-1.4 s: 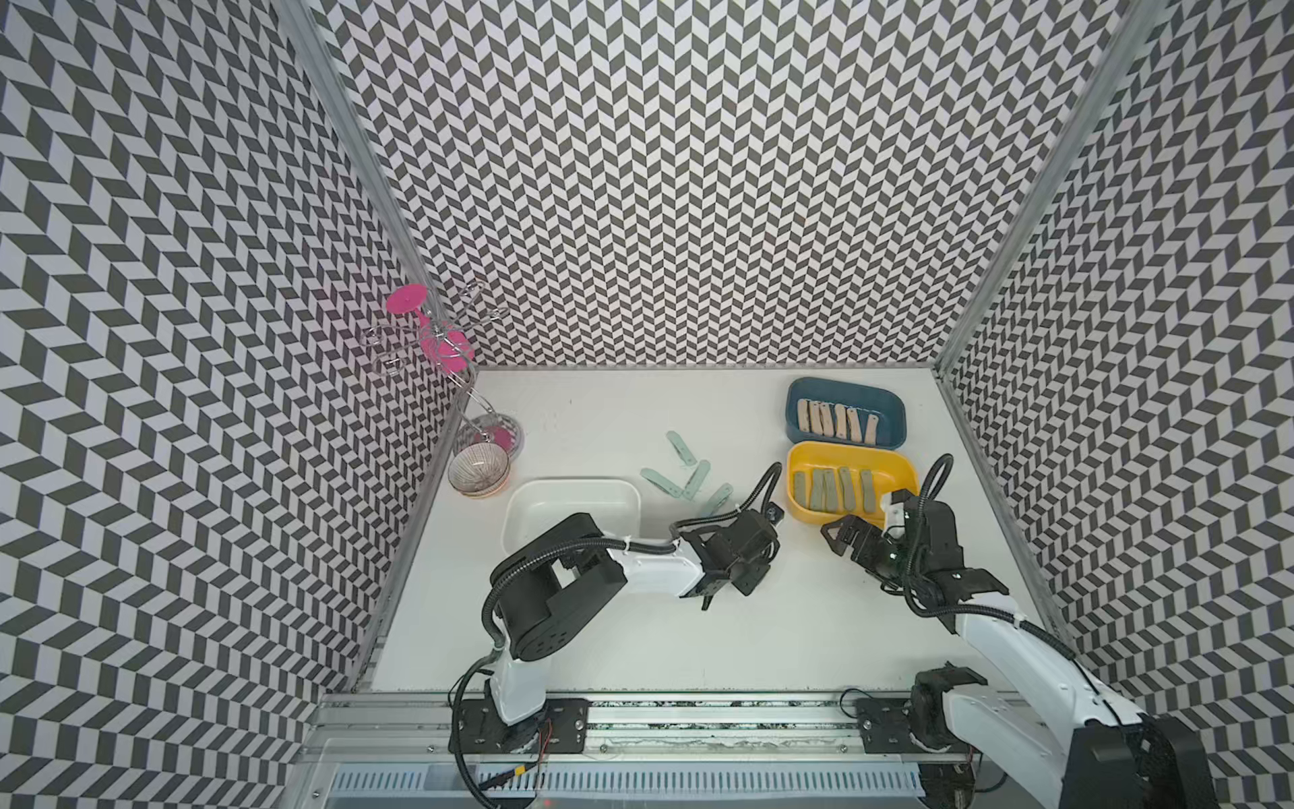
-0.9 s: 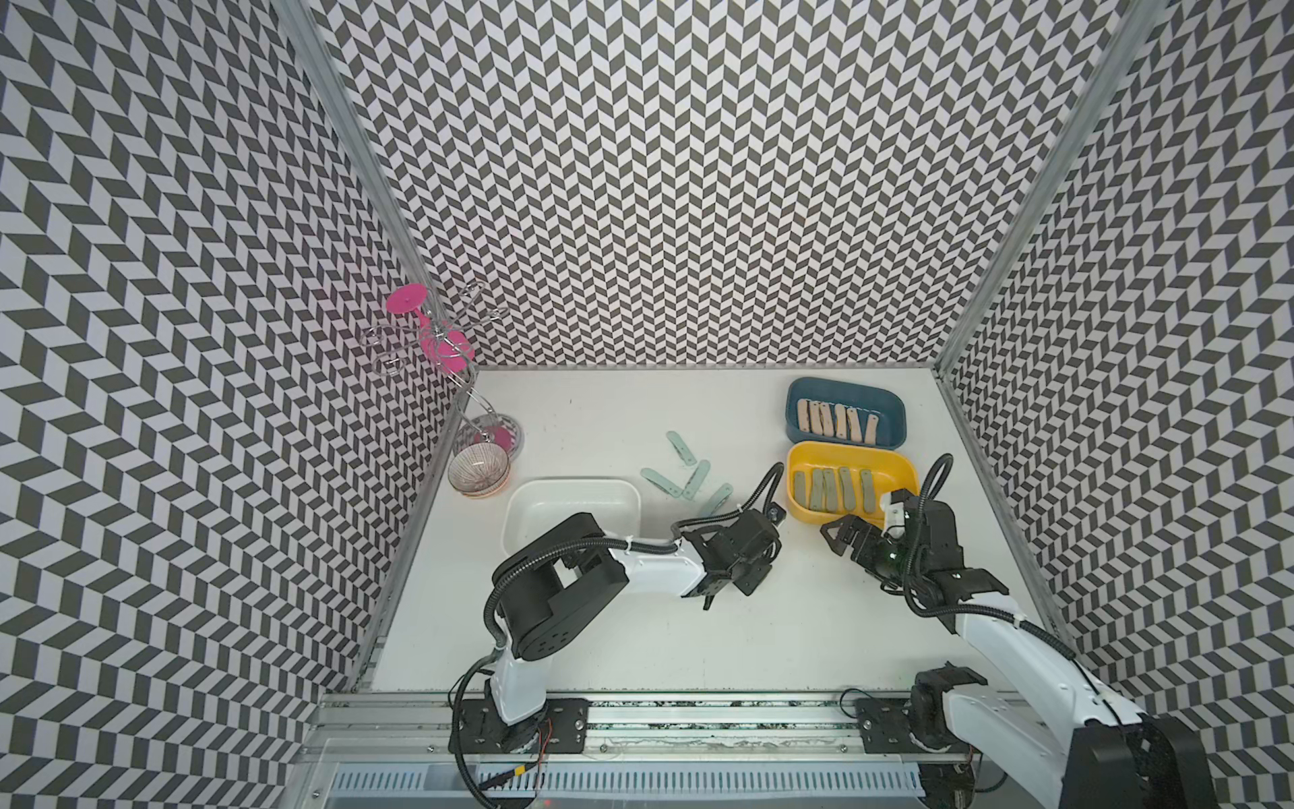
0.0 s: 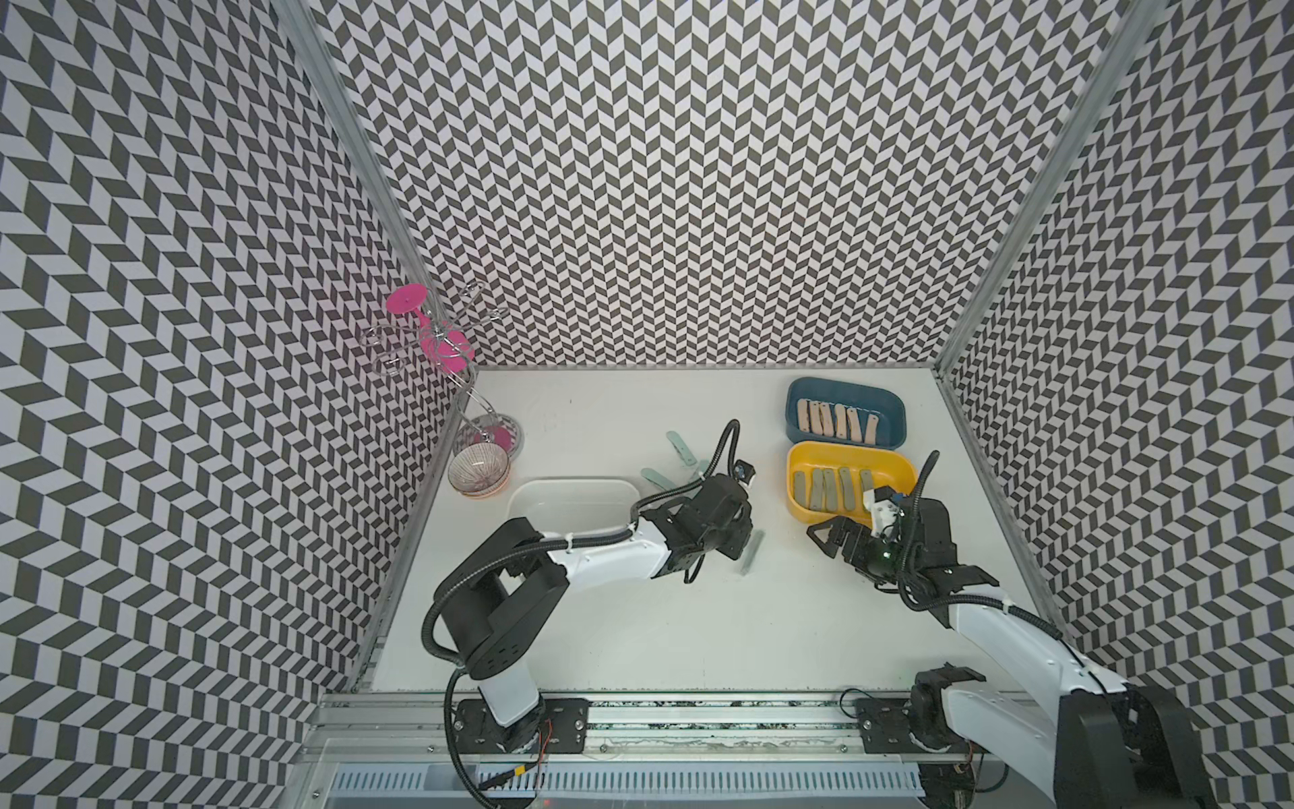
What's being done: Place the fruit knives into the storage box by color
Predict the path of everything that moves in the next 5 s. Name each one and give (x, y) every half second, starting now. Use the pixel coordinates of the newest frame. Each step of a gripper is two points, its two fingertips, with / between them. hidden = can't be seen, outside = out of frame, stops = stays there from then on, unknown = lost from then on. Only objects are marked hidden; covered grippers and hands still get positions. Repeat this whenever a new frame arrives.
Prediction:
mint green folding fruit knife: (750, 550) hidden hidden hidden hidden hidden (766, 576) hidden hidden hidden hidden
robot's left gripper: (736, 517)/(744, 521) (730, 516)/(756, 529) (778, 562)/(814, 591) (789, 559)/(821, 584) (794, 569)/(821, 592) (798, 573)/(818, 588) (784, 565)/(798, 575) (765, 524)/(789, 536) (767, 563)/(796, 582) (772, 561)/(791, 573) (775, 561)/(786, 568)
robot's right gripper: (807, 531)/(838, 548) (802, 539)/(831, 553) (832, 520)/(867, 543) (838, 518)/(873, 544) (839, 519)/(875, 544) (840, 518)/(876, 544) (837, 519)/(873, 544) (820, 527)/(851, 546) stops

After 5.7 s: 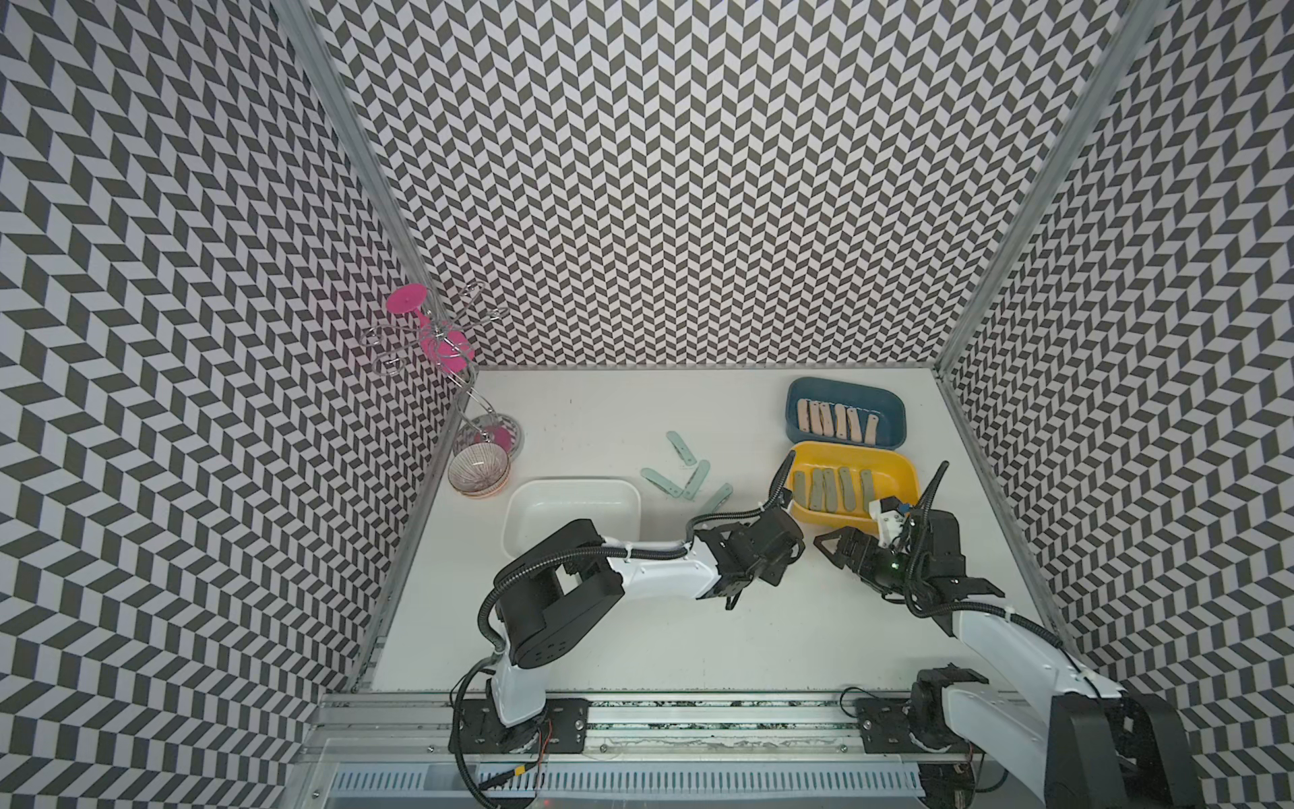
robot's left gripper: (763, 538)/(781, 547) (762, 546)/(790, 567) (776, 547)/(795, 564) (782, 550)/(789, 556) (781, 542)/(788, 547) (770, 544)/(781, 552) (696, 488)/(733, 494) (631, 477)/(652, 464) stops
robot's right gripper: (813, 542)/(841, 558) (813, 542)/(841, 557) (813, 542)/(841, 558) (813, 542)/(841, 558) (812, 543)/(840, 558) (804, 547)/(832, 561) (773, 546)/(804, 552) (744, 536)/(777, 538) (726, 536)/(756, 534) (736, 534)/(752, 533) (736, 532)/(744, 531)

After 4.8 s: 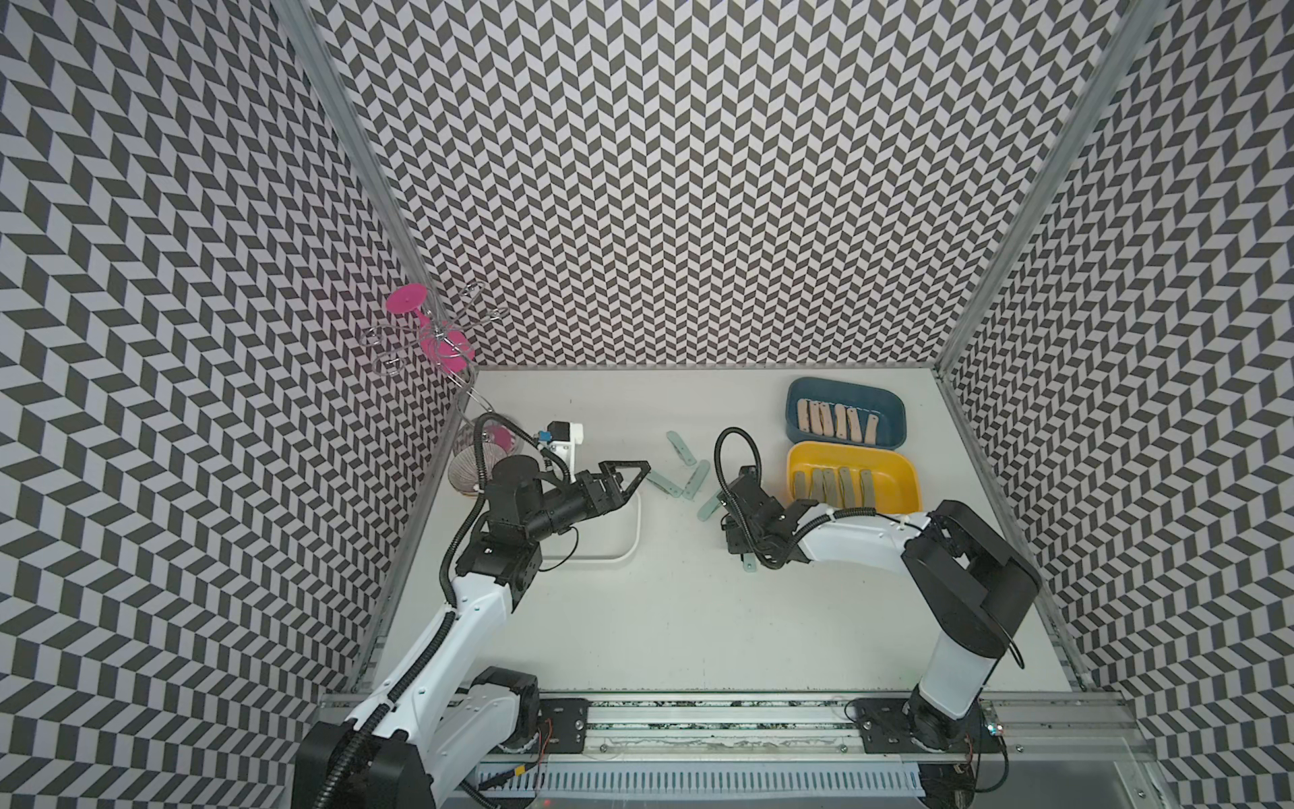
mint green folding fruit knife: (748, 546) (746, 550) (710, 508) (670, 515) (630, 523) (622, 528) (637, 534) (673, 549) (720, 561) (766, 564) (812, 567)
white storage box: (572, 518) (572, 518) (572, 518) (572, 518) (572, 518) (581, 519) (595, 525) (628, 541) (674, 552) (720, 552) (767, 552)
robot's left gripper: (622, 476)/(647, 466) (616, 476)/(642, 465) (588, 471)/(614, 454) (552, 454)/(577, 433) (549, 454)/(574, 433) (548, 454)/(574, 433) (548, 453)/(573, 432) (548, 453)/(574, 432) (556, 453)/(581, 434) (568, 455)/(593, 436) (575, 456)/(600, 437)
robot's right gripper: (736, 532)/(744, 531) (736, 534)/(743, 533) (702, 486)/(709, 485) (632, 472)/(639, 471) (597, 498)/(604, 498) (611, 504)/(620, 503) (626, 514)/(633, 513) (663, 532)/(670, 531) (718, 552)/(726, 550) (788, 551)/(797, 551) (821, 547)/(843, 550)

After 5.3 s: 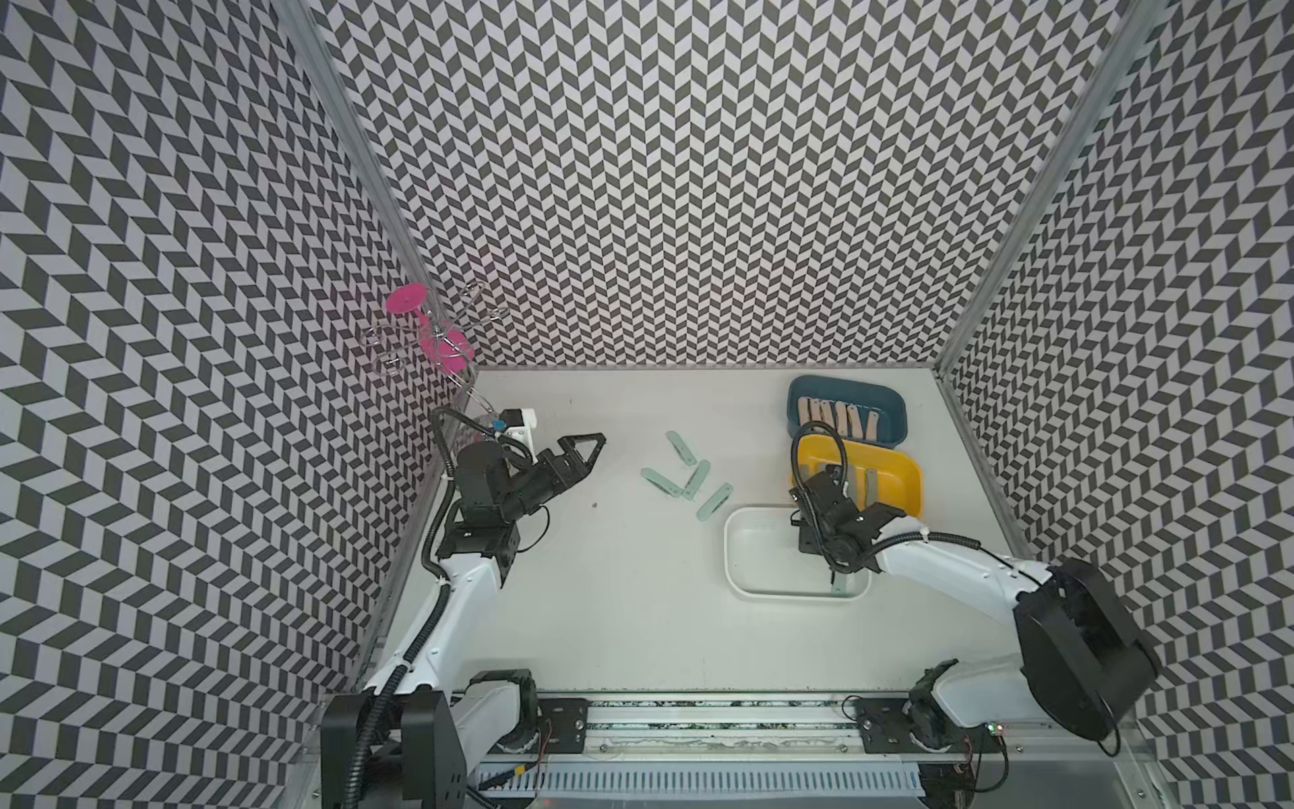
mint green folding fruit knife: (839, 568) (838, 571) (845, 569) (872, 572) (873, 568) (873, 568) hidden hidden hidden hidden hidden
white storage box: (795, 552) (795, 550) (805, 546) (829, 548) stops
robot's left gripper: (578, 456)/(604, 438) (596, 460)/(623, 444) (605, 465)/(633, 449) (606, 466)/(635, 450) (618, 481)/(652, 467) (593, 483)/(631, 464) (555, 491)/(590, 465) stops
robot's right gripper: (806, 530)/(835, 533) (790, 521)/(818, 523) (818, 523)/(846, 528) (847, 518)/(874, 526) (819, 484)/(845, 492) (704, 466)/(731, 462) (643, 483)/(668, 470) (639, 481)/(661, 466) (643, 477)/(653, 470) (636, 471)/(642, 468) (631, 472)/(651, 461)

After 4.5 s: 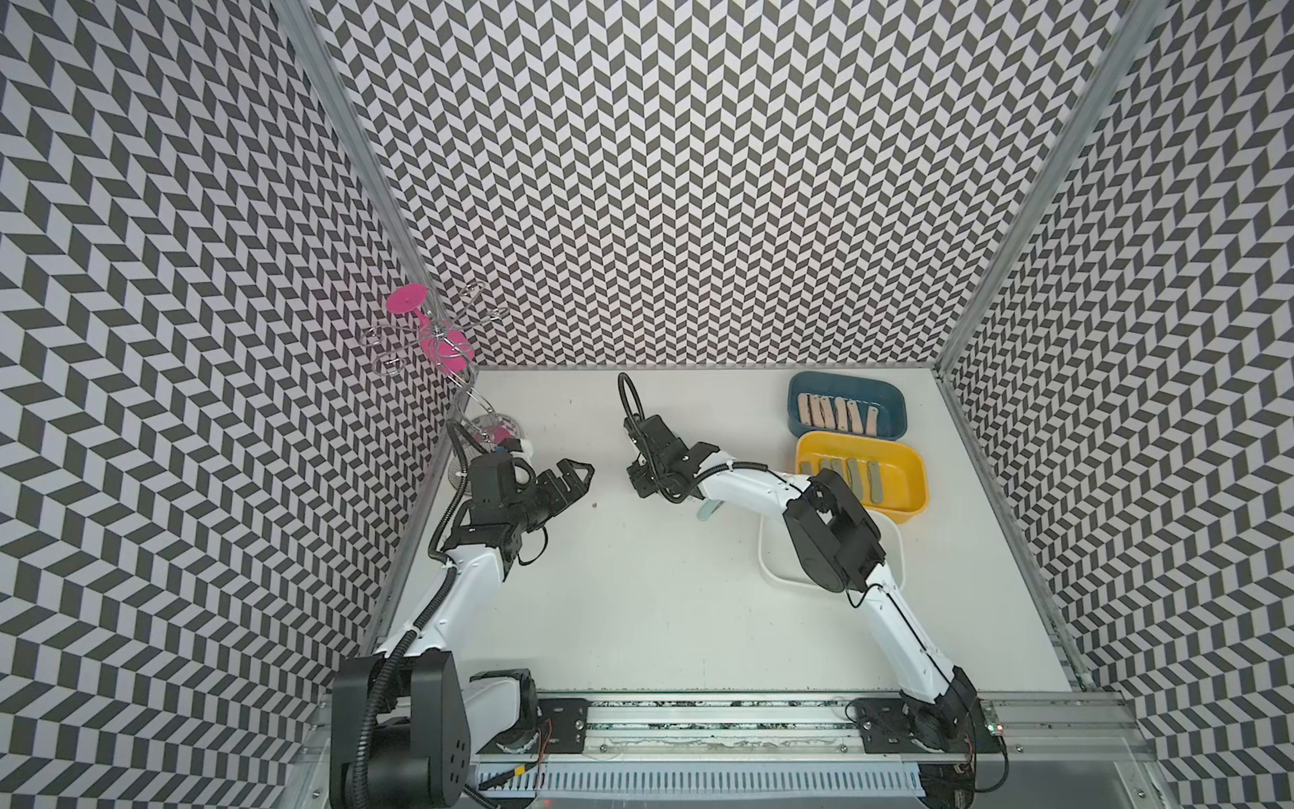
mint green folding fruit knife: hidden hidden hidden (657, 481) (674, 483) (726, 483) (801, 501) (829, 531) (850, 554) stops
robot's left gripper: (560, 494)/(592, 468) (563, 493)/(594, 468) (563, 492)/(593, 467) (563, 492)/(593, 467) (574, 492)/(604, 468) (611, 482)/(642, 462) (642, 481)/(673, 465) (658, 491)/(690, 480) stops
robot's right gripper: (636, 471)/(642, 468) (631, 472)/(651, 461) (636, 472)/(647, 465) (640, 469)/(646, 465) (649, 469)/(656, 465) (700, 450)/(707, 447) (808, 490)/(817, 490) (834, 525)/(842, 527) (843, 533)/(852, 534) (846, 541)/(857, 542) (839, 531)/(867, 536)

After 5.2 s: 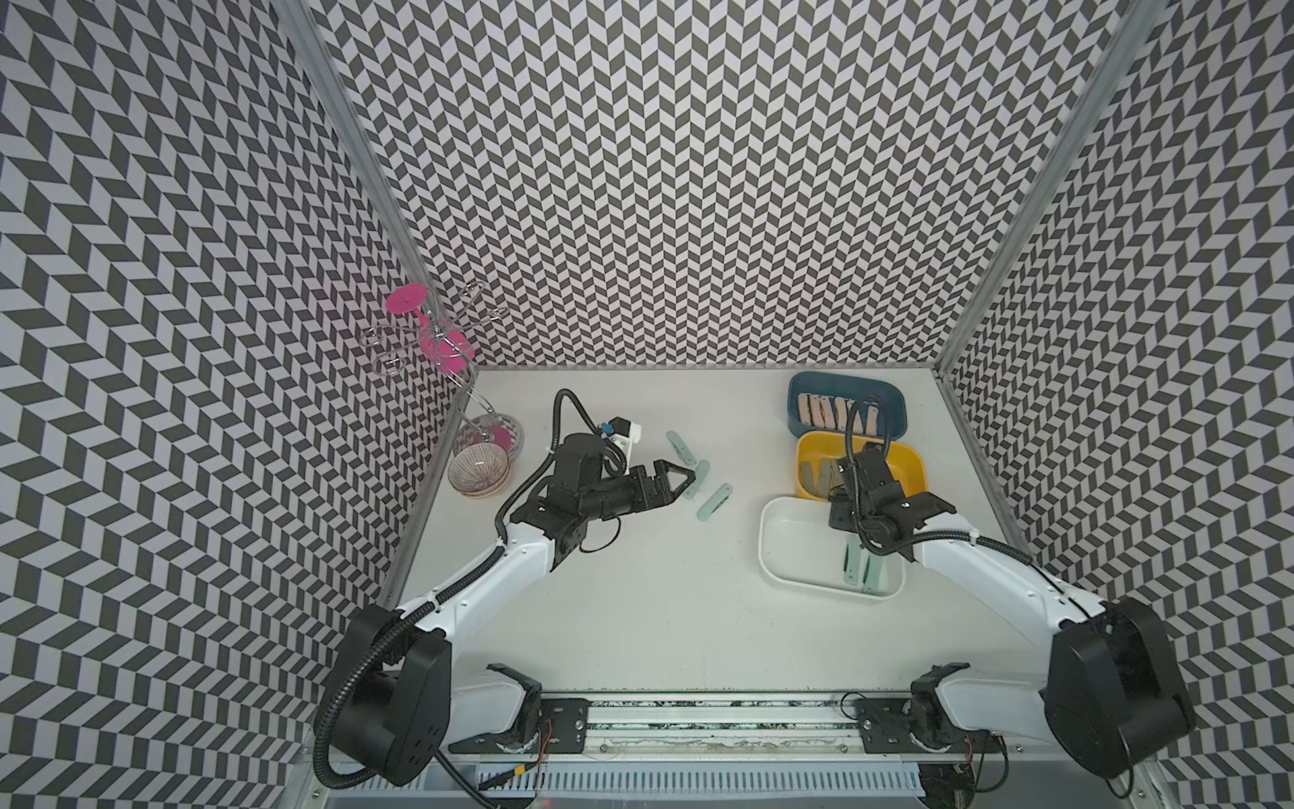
robot's left gripper: (660, 485)/(693, 476) (615, 468)/(649, 454) (577, 465)/(610, 446) (579, 474)/(612, 456) (583, 484)/(615, 466) (584, 487)/(616, 469) (585, 489)/(616, 471) (585, 489)/(616, 471) (585, 488)/(616, 470) (588, 489)/(619, 471) (600, 491)/(632, 474)
robot's right gripper: (836, 505)/(866, 510) (807, 451)/(836, 456) (695, 468)/(725, 468) (685, 498)/(719, 501) (690, 485)/(721, 489) (687, 489)/(718, 488) (693, 512)/(717, 509) (698, 505)/(712, 503) (702, 506)/(714, 506) (706, 508)/(714, 507) (712, 519)/(720, 519)

